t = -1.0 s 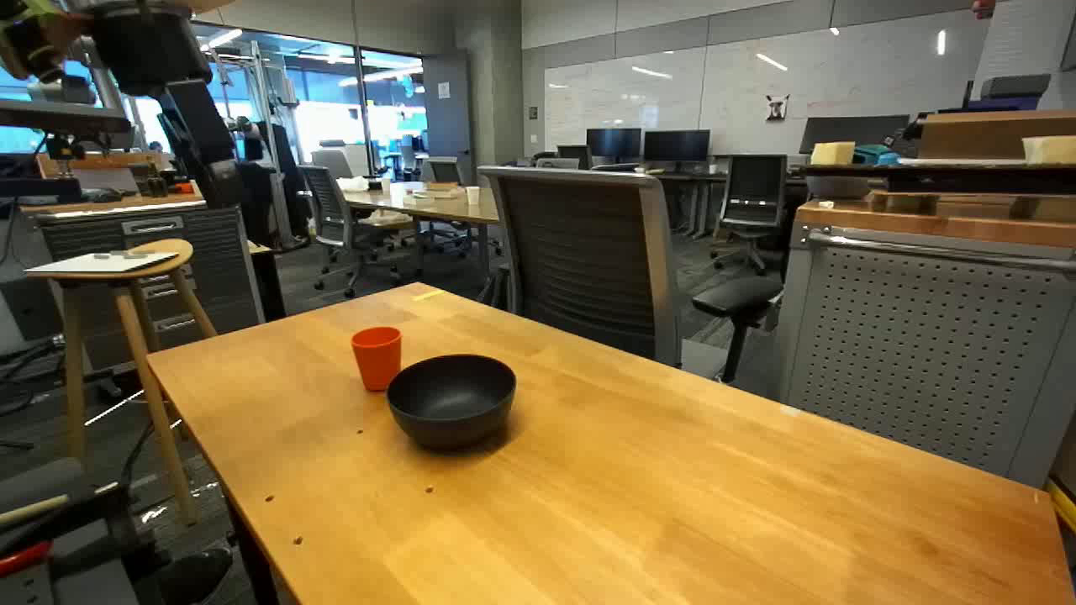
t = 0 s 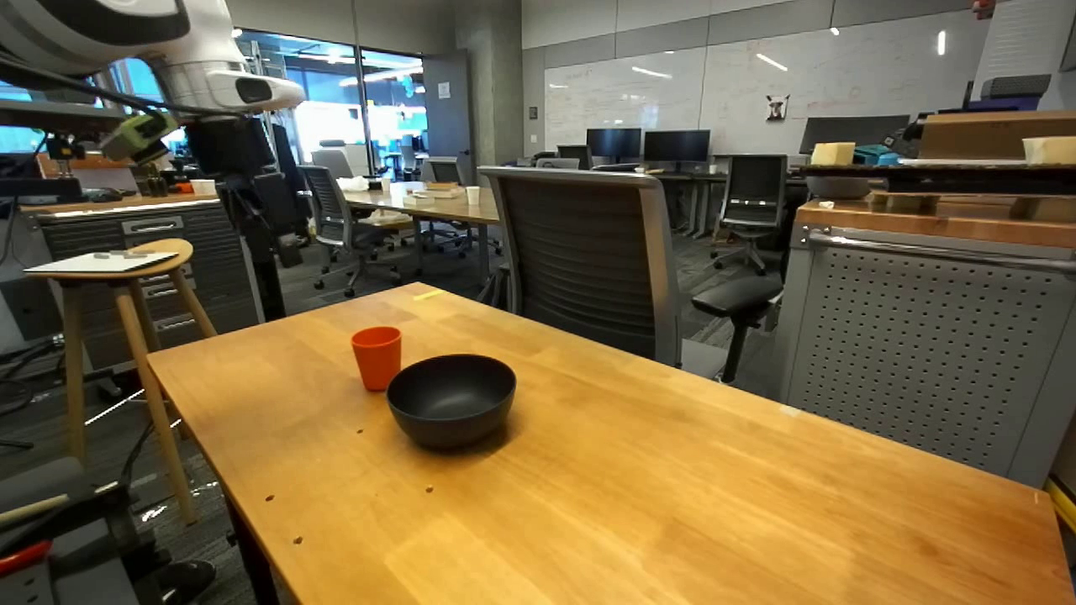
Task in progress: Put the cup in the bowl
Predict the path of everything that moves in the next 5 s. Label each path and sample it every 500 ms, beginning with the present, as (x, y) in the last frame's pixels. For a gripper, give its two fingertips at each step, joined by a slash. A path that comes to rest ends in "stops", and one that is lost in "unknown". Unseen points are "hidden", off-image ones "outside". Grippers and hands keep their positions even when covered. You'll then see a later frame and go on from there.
orange cup: (377, 358) (377, 358) (377, 359) (378, 360) (377, 362) (375, 362) (373, 363) (371, 364) (381, 327) (420, 317) (439, 341)
gripper: (295, 265)/(268, 263) (389, 287)/(354, 293) (415, 323)/(384, 323) (411, 332)/(399, 331) (412, 334)/(387, 331) (400, 334)/(375, 330) (391, 353)/(380, 350) (387, 359)/(384, 358) (377, 323)/(376, 323) (426, 272)/(425, 273) (418, 359)/(417, 359)

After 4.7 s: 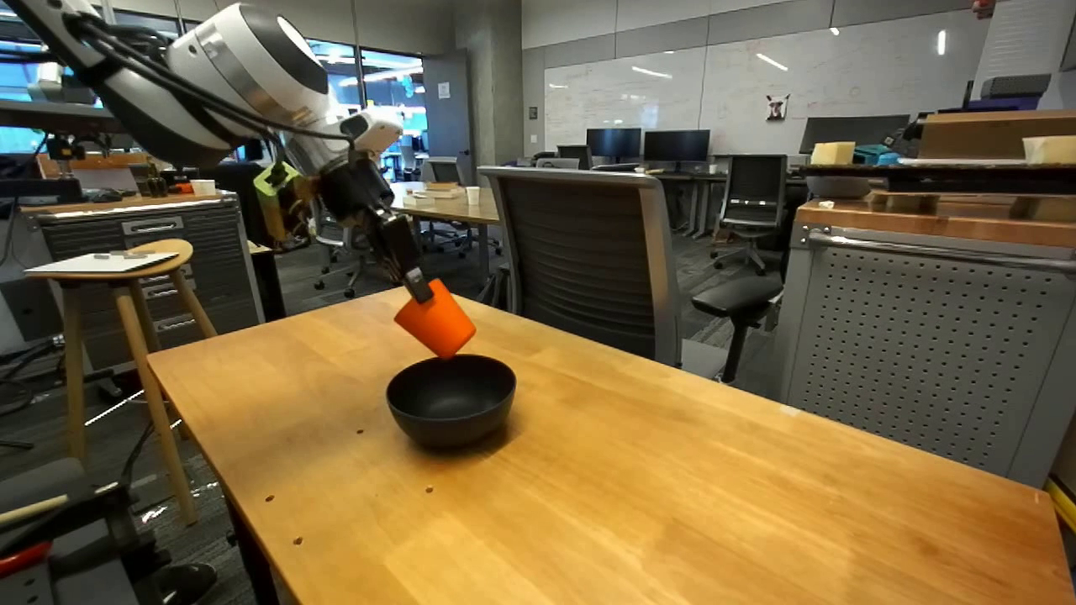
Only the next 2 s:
orange cup: (435, 319) (440, 352) (445, 385) (436, 394) (453, 392)
gripper: (429, 299)/(429, 300) (416, 373)/(415, 372) (448, 353)/(442, 354) (443, 289)/(423, 305) (361, 219)/(326, 231)

